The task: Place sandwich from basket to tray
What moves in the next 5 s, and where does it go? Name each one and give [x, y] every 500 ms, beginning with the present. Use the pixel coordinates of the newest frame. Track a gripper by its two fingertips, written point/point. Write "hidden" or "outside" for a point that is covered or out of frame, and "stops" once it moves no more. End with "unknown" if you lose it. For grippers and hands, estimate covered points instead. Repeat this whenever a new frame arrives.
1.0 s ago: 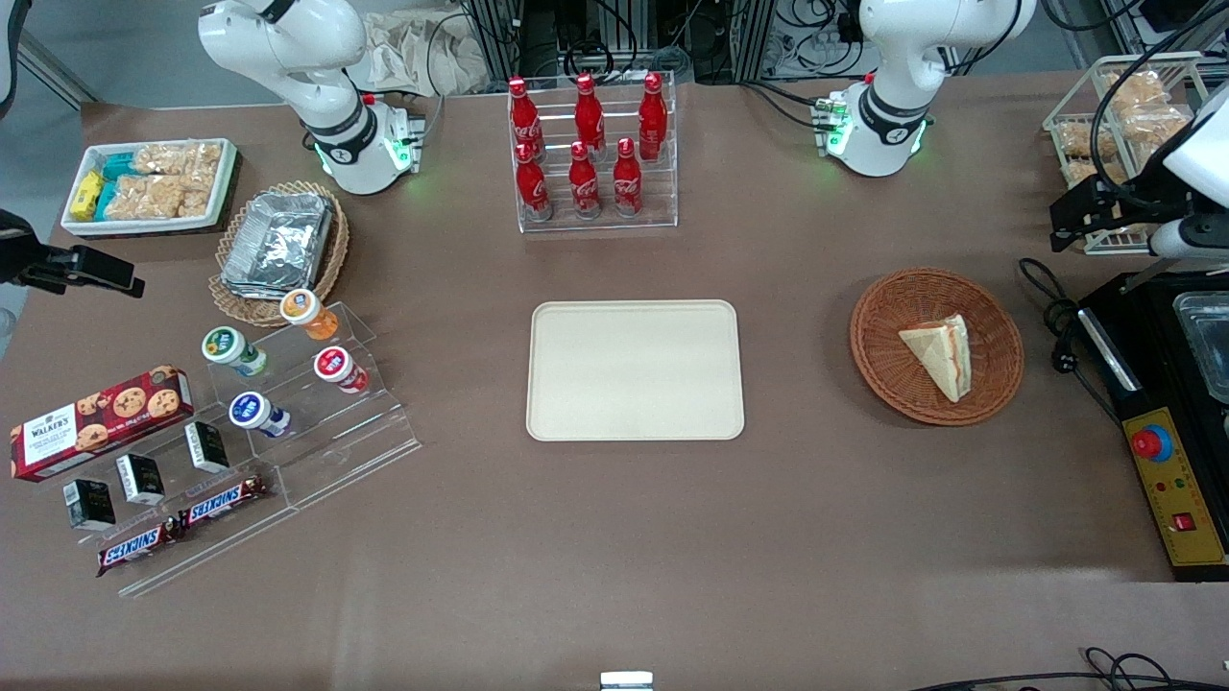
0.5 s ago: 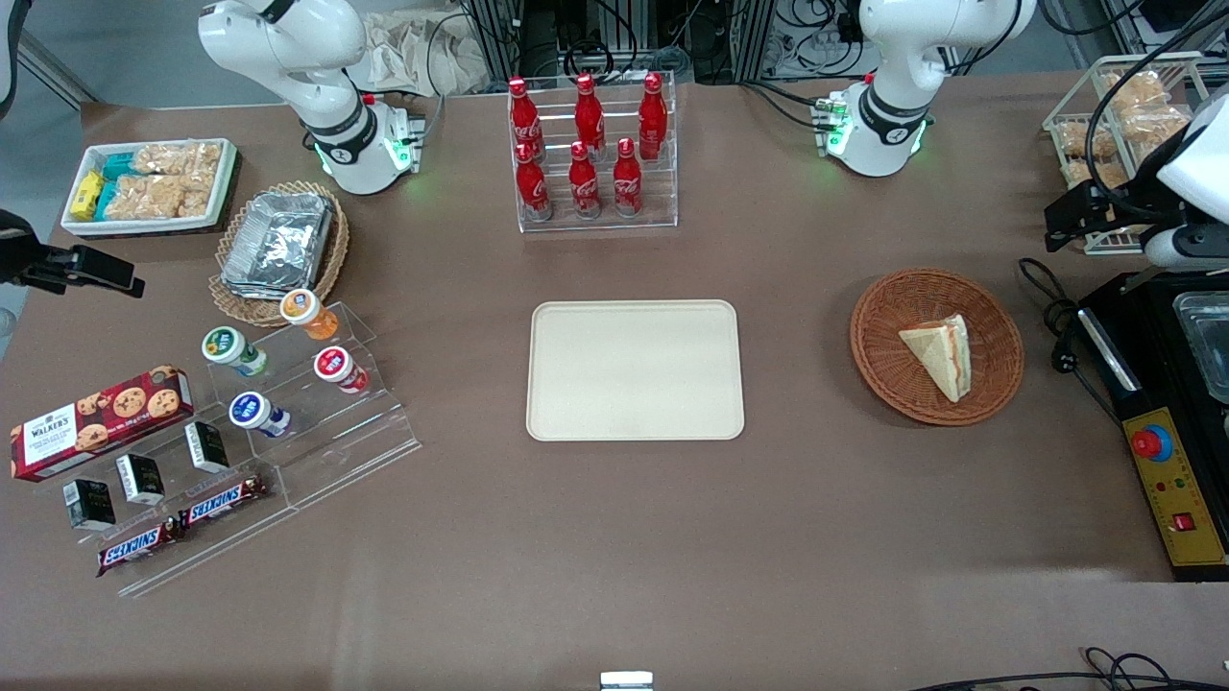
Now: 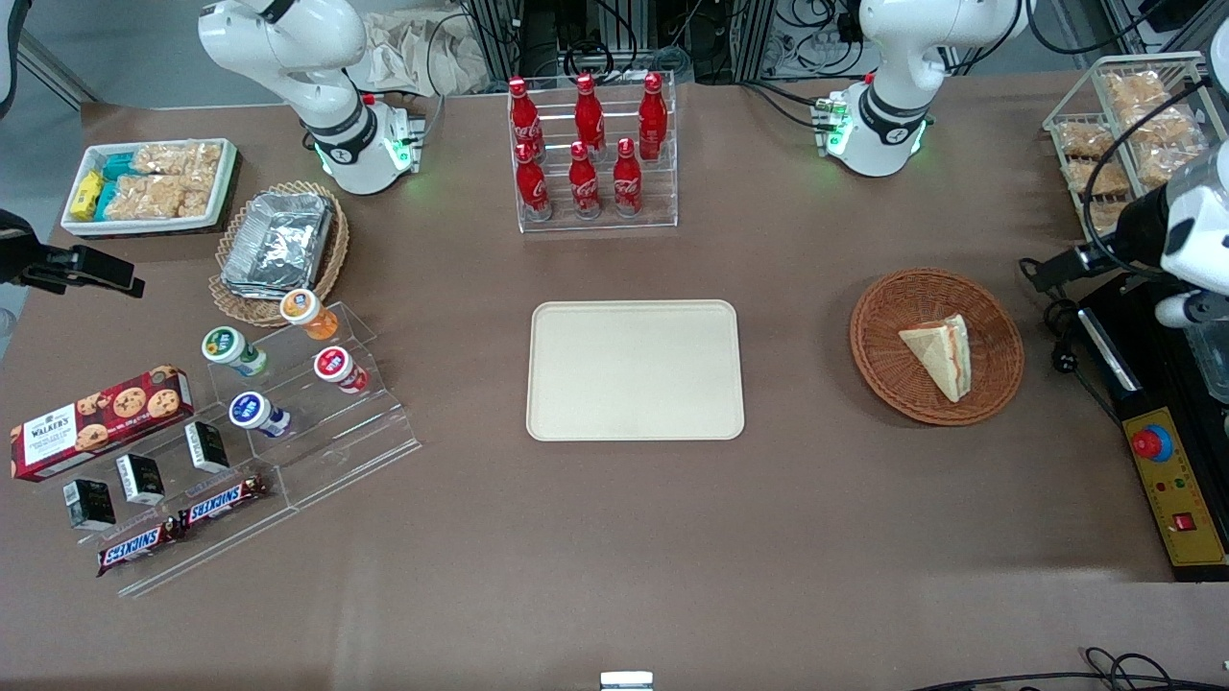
triangular sandwich: [941, 355] [941, 355] [941, 355] [941, 355] [941, 355] [949, 352] [999, 332] [1042, 287] [951, 253] [802, 287] [736, 361]
gripper: [1039, 283]/[1106, 261] [1002, 321]/[1045, 284] [964, 340]/[999, 305] [937, 342]/[972, 311] [925, 348]/[958, 319] [932, 345]/[948, 333] [982, 319]/[994, 311] [1049, 272]/[1067, 264] [939, 211]/[961, 208] [781, 242]/[800, 240] [727, 322]/[744, 321]

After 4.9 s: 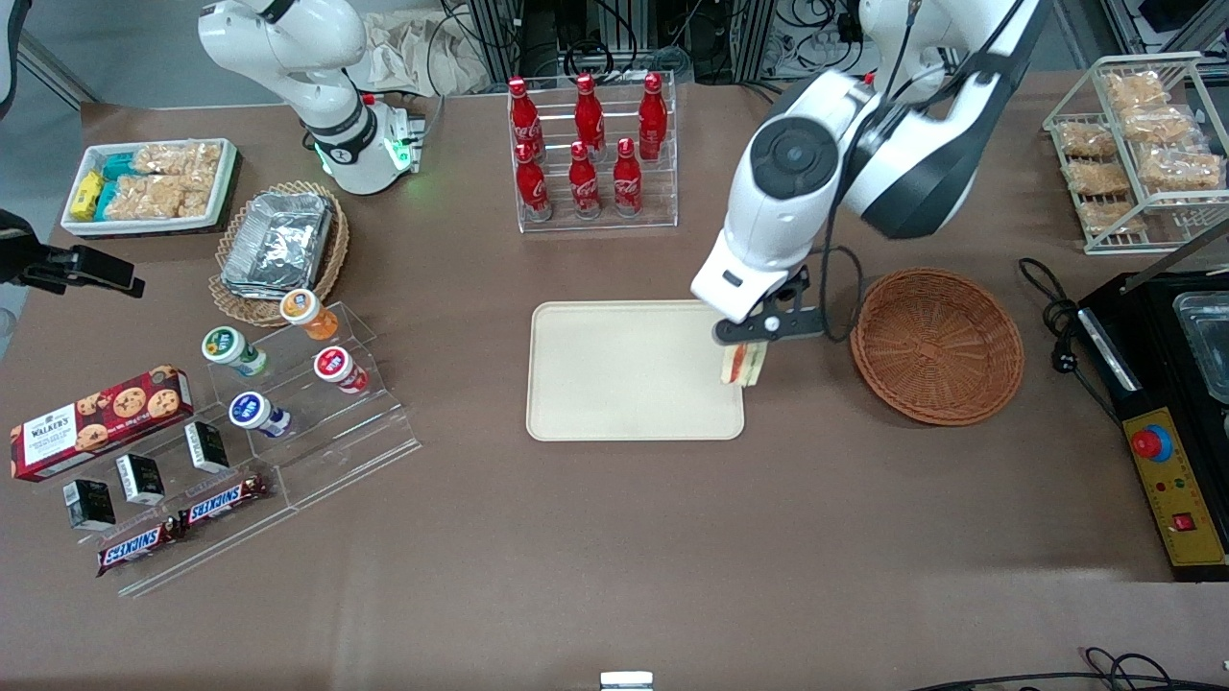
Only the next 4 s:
triangular sandwich: [743, 353] [717, 379] [705, 387] stops
gripper: [738, 307]/[756, 305] [712, 351]/[727, 349] [698, 363]/[712, 361] [698, 368]/[710, 366] [682, 372]/[724, 367] [684, 375]/[739, 361] [782, 355]/[845, 321] [956, 294]/[1035, 270] [1053, 250]/[1138, 239]

